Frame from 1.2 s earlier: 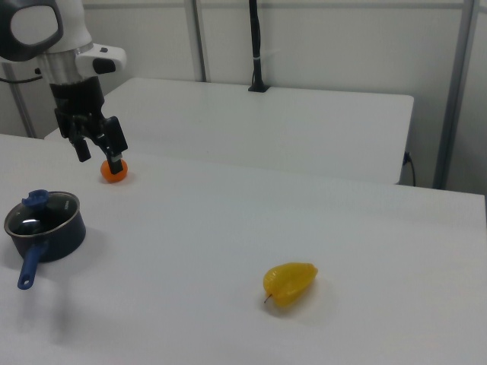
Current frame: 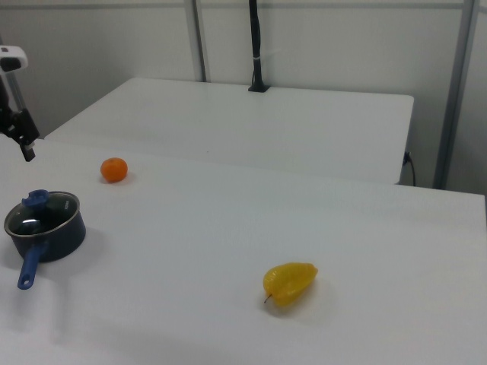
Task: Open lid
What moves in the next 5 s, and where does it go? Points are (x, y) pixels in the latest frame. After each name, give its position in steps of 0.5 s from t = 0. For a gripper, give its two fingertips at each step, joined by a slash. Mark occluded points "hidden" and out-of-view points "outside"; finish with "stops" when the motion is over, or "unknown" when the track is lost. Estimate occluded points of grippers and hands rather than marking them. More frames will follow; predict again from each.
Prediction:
glass lid with blue knob: (42, 212) (42, 212) (42, 212) (42, 212) (42, 212) (42, 212) (38, 202) (34, 192) (35, 185) (80, 208) (126, 231)
black robot gripper: (0, 150)/(30, 160) (1, 179)/(37, 185) (8, 198)/(45, 202) (15, 201)/(50, 204) (17, 199)/(49, 203) (19, 196)/(48, 200) (18, 187)/(44, 191) (16, 177)/(40, 182) (19, 171)/(40, 176) (66, 194)/(86, 200) (113, 217)/(132, 224)

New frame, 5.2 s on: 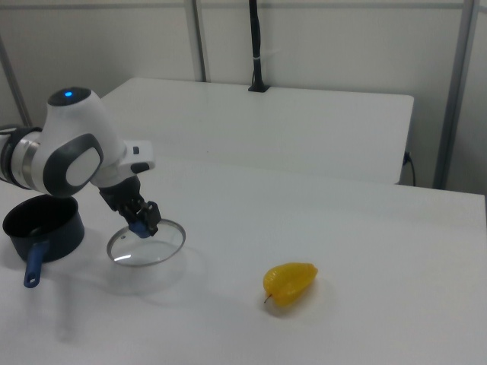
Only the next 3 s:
glass lid with blue knob: (146, 242) (148, 257) (149, 261) stops
black robot gripper: (134, 227)/(153, 234) (137, 243)/(156, 250) (137, 246)/(157, 253) (136, 247)/(158, 254) (108, 213)/(135, 221) (80, 179)/(113, 188) (53, 148)/(92, 157)

